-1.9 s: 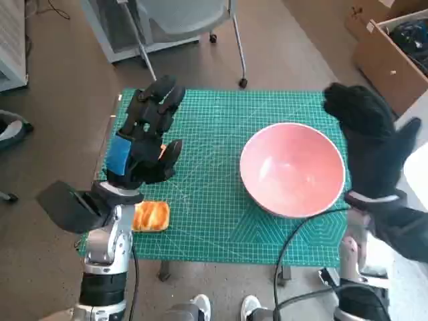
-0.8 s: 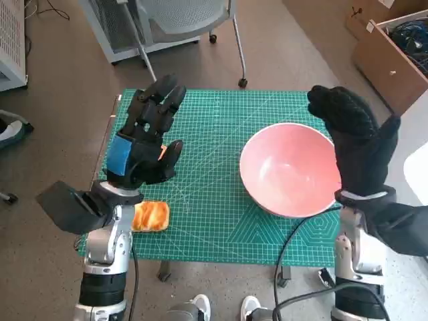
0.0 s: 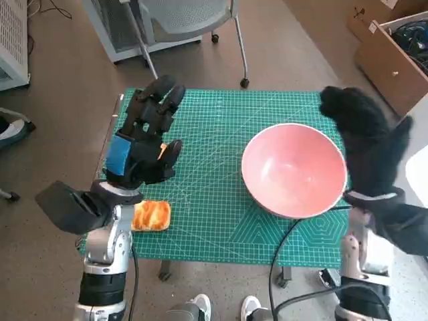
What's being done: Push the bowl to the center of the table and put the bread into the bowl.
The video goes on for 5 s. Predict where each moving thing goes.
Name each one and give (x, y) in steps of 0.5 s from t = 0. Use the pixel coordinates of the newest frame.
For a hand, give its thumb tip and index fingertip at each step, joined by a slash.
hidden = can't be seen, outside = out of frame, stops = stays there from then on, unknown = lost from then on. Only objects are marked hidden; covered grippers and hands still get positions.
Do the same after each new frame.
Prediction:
pink bowl: (292, 171) (292, 171) (292, 171) (283, 169) (264, 170) (245, 173) (235, 175) stops
hand on the left: (178, 142)/(182, 88) (178, 142)/(181, 88) (177, 142)/(181, 88) (177, 142)/(181, 88) (174, 144)/(177, 89) (171, 146)/(172, 91) (170, 148)/(169, 92) (170, 150)/(167, 94) (169, 149)/(166, 94) (147, 184)/(155, 117) (133, 216)/(149, 146)
hand on the right: (409, 118)/(348, 90) (427, 120)/(399, 92) (426, 128)/(386, 103) (395, 129)/(355, 112) (357, 123)/(321, 111) (331, 114)/(296, 106) (315, 108)/(280, 102) (344, 96)/(304, 85) (399, 91)/(344, 63) (405, 101)/(347, 67) (405, 105)/(345, 70)

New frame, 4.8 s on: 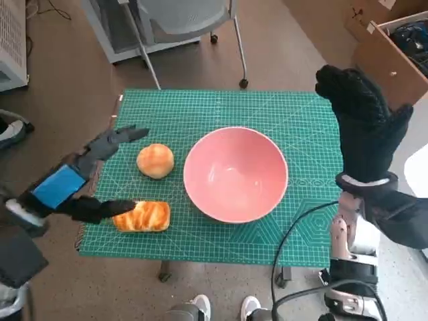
long ridged bread: (142, 216) (142, 216) (142, 216) (142, 216) (142, 215) (142, 213) (146, 204) (156, 174) (197, 158) (233, 165) (236, 169)
hand on the left: (134, 205)/(148, 132) (131, 234)/(151, 167) (133, 250)/(157, 188) (137, 247)/(161, 193) (139, 238)/(163, 195) (143, 230)/(164, 198) (148, 223)/(168, 188) (158, 194)/(180, 154) (194, 175)/(220, 138) (226, 181)/(256, 149) (227, 183)/(259, 148)
hand on the right: (409, 107)/(348, 70) (400, 102)/(341, 70) (397, 98)/(338, 68) (397, 96)/(338, 66) (396, 96)/(338, 66) (396, 97)/(338, 67) (398, 98)/(339, 68) (403, 99)/(345, 67) (410, 100)/(351, 68) (414, 107)/(354, 74) (421, 112)/(360, 77)

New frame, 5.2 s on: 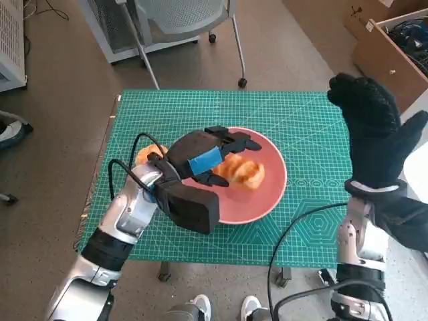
long ridged bread: (237, 171) (232, 178) (231, 182) (233, 180) (232, 182) stops
round bread bun: (155, 161) (155, 161) (155, 161) (155, 161) (155, 161) (155, 161) (155, 161) (154, 158) (160, 154) (172, 139) (202, 146)
hand on the left: (227, 184)/(260, 147) (225, 184)/(253, 128) (202, 172)/(221, 102) (169, 160)/(176, 89) (166, 173)/(174, 110) (164, 178)/(175, 129) (163, 178)/(175, 138) (162, 173)/(176, 142) (167, 170)/(183, 146) (180, 158)/(195, 129) (209, 165)/(228, 135)
hand on the right: (425, 114)/(363, 79) (421, 111)/(360, 77) (422, 110)/(361, 77) (424, 110)/(363, 78) (422, 107)/(360, 76) (420, 104)/(357, 74) (421, 105)/(357, 75) (424, 110)/(360, 79) (422, 112)/(359, 82) (420, 113)/(357, 83) (419, 114)/(356, 83)

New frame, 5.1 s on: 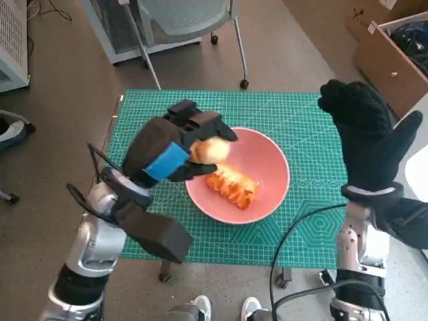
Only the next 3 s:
round bread bun: (209, 148) (224, 163) (238, 177) (252, 191) (253, 195) stops
hand on the left: (216, 168)/(235, 138) (222, 178)/(245, 138) (228, 189)/(255, 137) (233, 199)/(265, 137) (227, 191)/(248, 112) (183, 133)/(165, 52) (175, 128)/(166, 57)
hand on the right: (419, 114)/(356, 84) (421, 116)/(358, 85) (423, 119)/(361, 87) (425, 121)/(363, 89) (423, 120)/(360, 88) (423, 117)/(360, 85) (417, 112)/(354, 78)

